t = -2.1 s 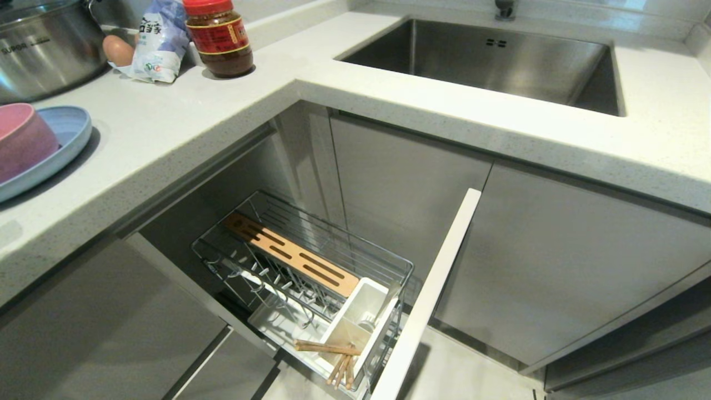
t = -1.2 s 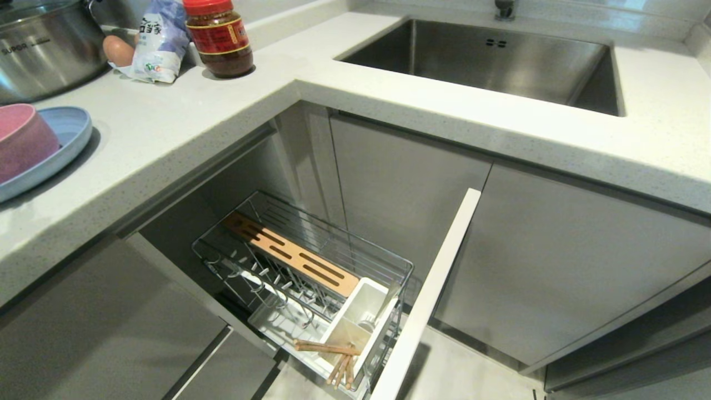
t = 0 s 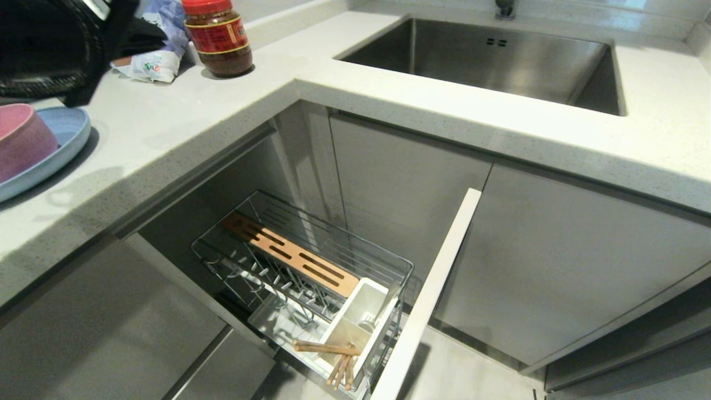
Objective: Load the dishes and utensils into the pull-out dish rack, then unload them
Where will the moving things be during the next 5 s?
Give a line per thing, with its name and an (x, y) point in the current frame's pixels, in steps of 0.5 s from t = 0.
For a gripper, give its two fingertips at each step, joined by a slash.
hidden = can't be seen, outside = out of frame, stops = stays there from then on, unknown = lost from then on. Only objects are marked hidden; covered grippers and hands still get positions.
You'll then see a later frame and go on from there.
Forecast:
wooden chopstick: (327, 348) (327, 348) (327, 348) (327, 348) (327, 348) (328, 348) (329, 349) (327, 350) (319, 349) (304, 343) (283, 331)
robot's left gripper: (160, 35)/(160, 34) (274, 177)/(275, 177) (300, 272)/(301, 272) (284, 319)/(317, 327) (274, 345)/(325, 359) (275, 354)/(331, 372) (281, 355)/(328, 369) (309, 363)/(314, 364) (311, 359)/(316, 361) (286, 362)/(291, 364) (263, 358)/(269, 360)

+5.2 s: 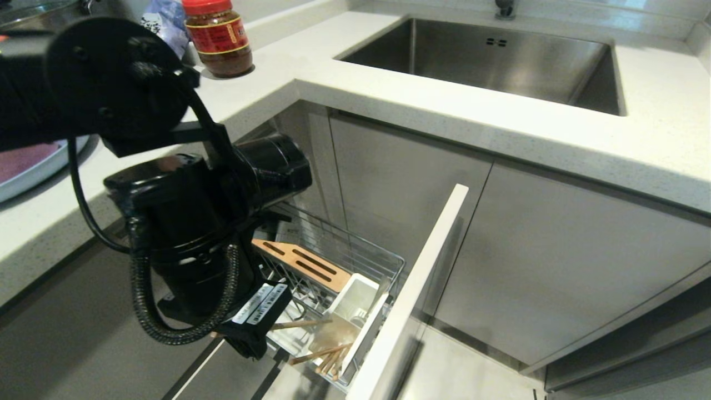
wooden chopstick: (274, 327) (231, 287) (141, 211) hidden hidden hidden hidden hidden hidden hidden hidden
blue plate: (24, 153) (24, 153) (24, 153) (24, 153) (24, 153) (24, 153) (25, 153) (33, 147) (38, 143) stops
pink bowl: (11, 141) (11, 141) (11, 141) (11, 141) (11, 141) (11, 141) (12, 140) (20, 135) (26, 131) stops
robot's left gripper: (249, 356)/(255, 358) (213, 324)/(219, 326) (105, 264)/(111, 265) outside outside outside outside outside outside outside outside

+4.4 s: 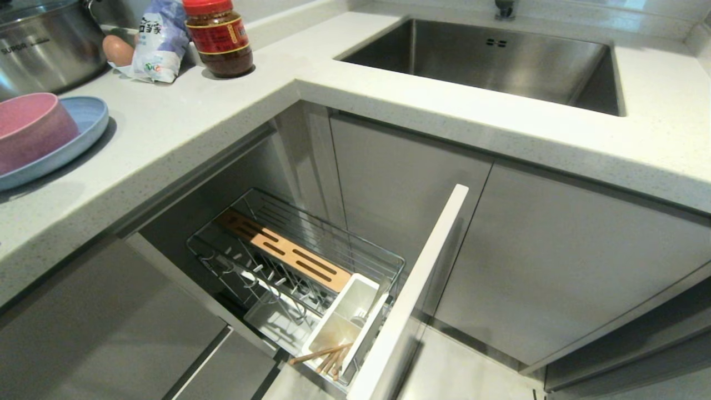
robot's left gripper: outside outside outside outside outside outside outside outside outside outside (186, 151)/(187, 150)

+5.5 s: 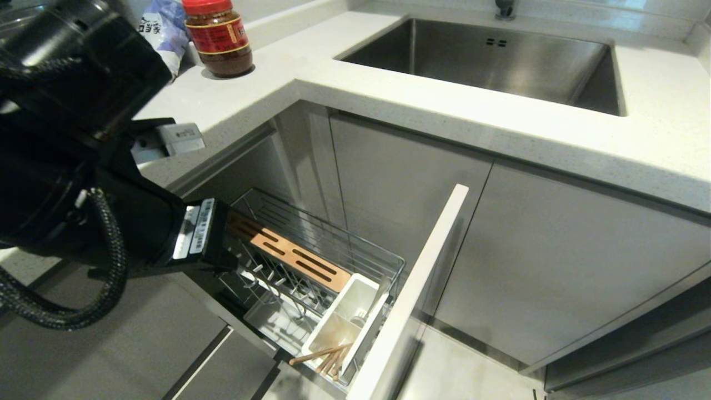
wooden chopstick: (320, 354) (320, 354) (320, 354) (320, 354) (320, 354) (320, 354) (316, 354) (306, 351) (292, 350) (251, 323) (207, 291)
robot's left gripper: (231, 268)/(232, 268) (241, 333)/(282, 335) (234, 366)/(295, 378) (243, 380)/(308, 394) (254, 382)/(320, 392) (260, 383)/(318, 391) (288, 383)/(294, 384) (286, 382)/(291, 383) (269, 383)/(275, 384) (224, 378)/(230, 379) (174, 353)/(180, 354)

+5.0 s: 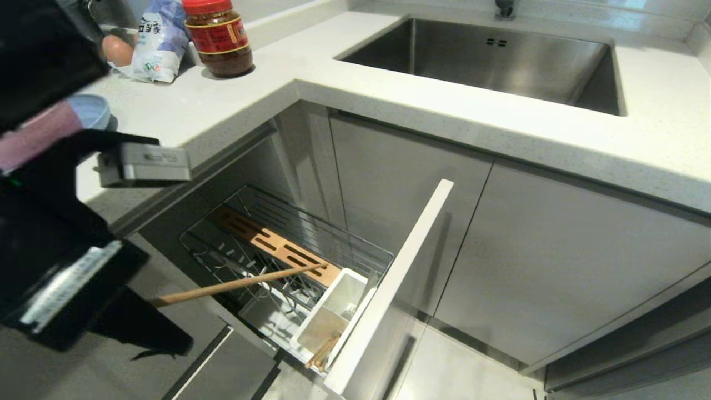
wooden chopstick: (207, 291) (91, 136) (22, 43) hidden hidden hidden hidden hidden hidden hidden hidden
robot's left gripper: (174, 353)/(180, 354) outside outside outside outside outside outside outside outside outside outside

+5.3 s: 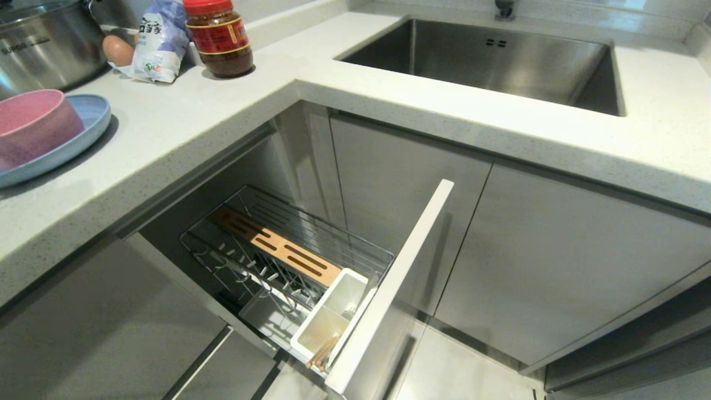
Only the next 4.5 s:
wooden chopstick: hidden hidden hidden hidden hidden hidden hidden hidden (10, 210) (31, 232)
wooden chopstick: hidden hidden hidden hidden hidden hidden hidden (6, 236) (37, 203) (76, 204)
pull-out wire dish rack drawer: (312, 284) (312, 284) (312, 284) (312, 284) (312, 284) (312, 284) (312, 284) (316, 288) (322, 297) (327, 303)
blue plate: (40, 140) (40, 140) (40, 140) (40, 140) (40, 140) (40, 140) (40, 140) (56, 148) (94, 163) (123, 174)
pink bowl: (30, 128) (30, 128) (30, 128) (30, 128) (30, 128) (30, 128) (30, 128) (49, 135) (94, 150) (127, 163)

